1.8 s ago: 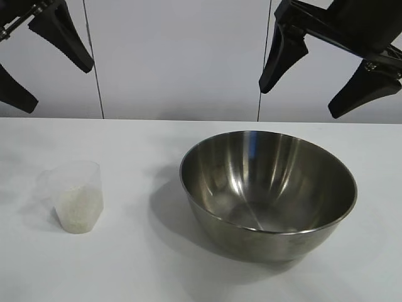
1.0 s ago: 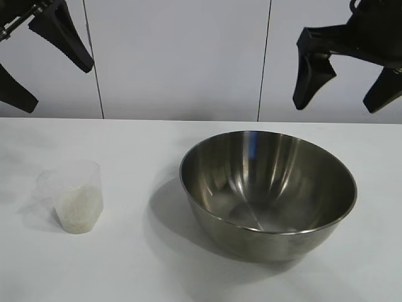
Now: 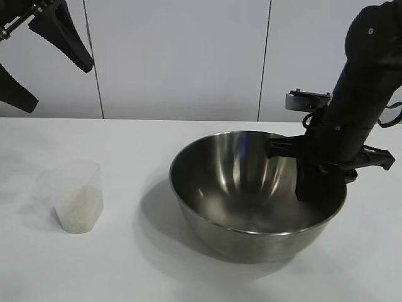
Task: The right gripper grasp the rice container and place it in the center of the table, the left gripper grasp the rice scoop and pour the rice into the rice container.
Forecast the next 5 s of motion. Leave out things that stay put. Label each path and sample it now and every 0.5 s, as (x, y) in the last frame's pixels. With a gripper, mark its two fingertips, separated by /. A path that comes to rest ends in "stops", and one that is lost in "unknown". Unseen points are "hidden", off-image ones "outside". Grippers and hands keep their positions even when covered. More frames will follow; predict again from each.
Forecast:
stainless steel bowl: (258, 195) (242, 186) (226, 188) (218, 188) (223, 175) (199, 183) (197, 193) (192, 200) (188, 202) stops
robot's right gripper: (302, 199)/(304, 200) (300, 189)/(301, 189) (291, 180)/(292, 180) (286, 179)/(287, 179) (292, 167)/(292, 167) (263, 175)/(264, 176) (272, 179)/(272, 179) (261, 191)/(261, 191) (236, 167)/(265, 174) (327, 72)/(361, 75) outside

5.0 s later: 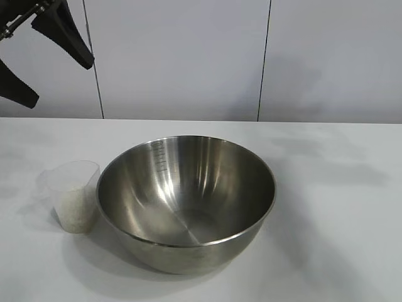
robot's left gripper: (42, 104)/(78, 80) (42, 104)/(78, 80) (42, 104)/(78, 80) (42, 104)/(78, 80) (42, 104)/(78, 80) (43, 99)/(78, 75) (26, 36)/(57, 23) outside/(11, 27) outside outside/(10, 173) outside/(17, 225)

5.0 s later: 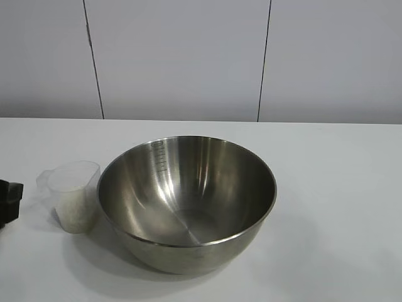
clear plastic rice scoop cup: (74, 196) (74, 196) (74, 195) (75, 195) (79, 194) (73, 190) (65, 187) (70, 164) (78, 104) (151, 75) (177, 120)
robot's left gripper: outside/(19, 229) (2, 235)/(35, 246) (17, 211)/(51, 222) (21, 207)/(52, 218) (28, 193)/(59, 202) (43, 188)/(53, 191) (56, 190)/(56, 190) (60, 137)/(60, 137) (79, 66)/(79, 66) (182, 49)/(182, 49) (221, 121)/(221, 122)

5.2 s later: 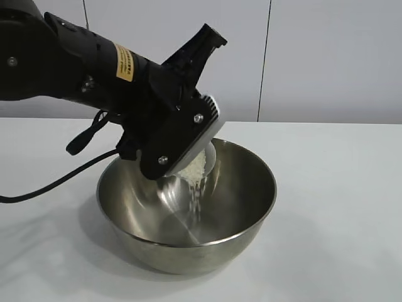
clear plastic rice scoop cup: (186, 147) (188, 133) (188, 131) (194, 123) (224, 72) (189, 38) (100, 41) (62, 72) (59, 123) (55, 172) (59, 196)
robot's left gripper: (231, 109)/(231, 110) (236, 102)/(235, 103) (238, 104)/(237, 104) (237, 99)/(237, 99) (226, 6)/(226, 7) outside (46, 30)/(46, 30) (23, 157)/(23, 157) (35, 178)/(36, 178) (39, 179)/(39, 179) (40, 209)/(42, 209)

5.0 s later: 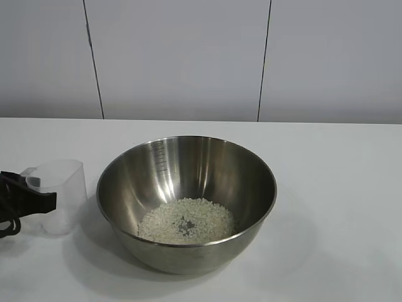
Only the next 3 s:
robot's left gripper: (41, 208)/(41, 208) (12, 237)/(41, 242) outside/(31, 217) outside/(27, 153) outside/(21, 35) outside outside

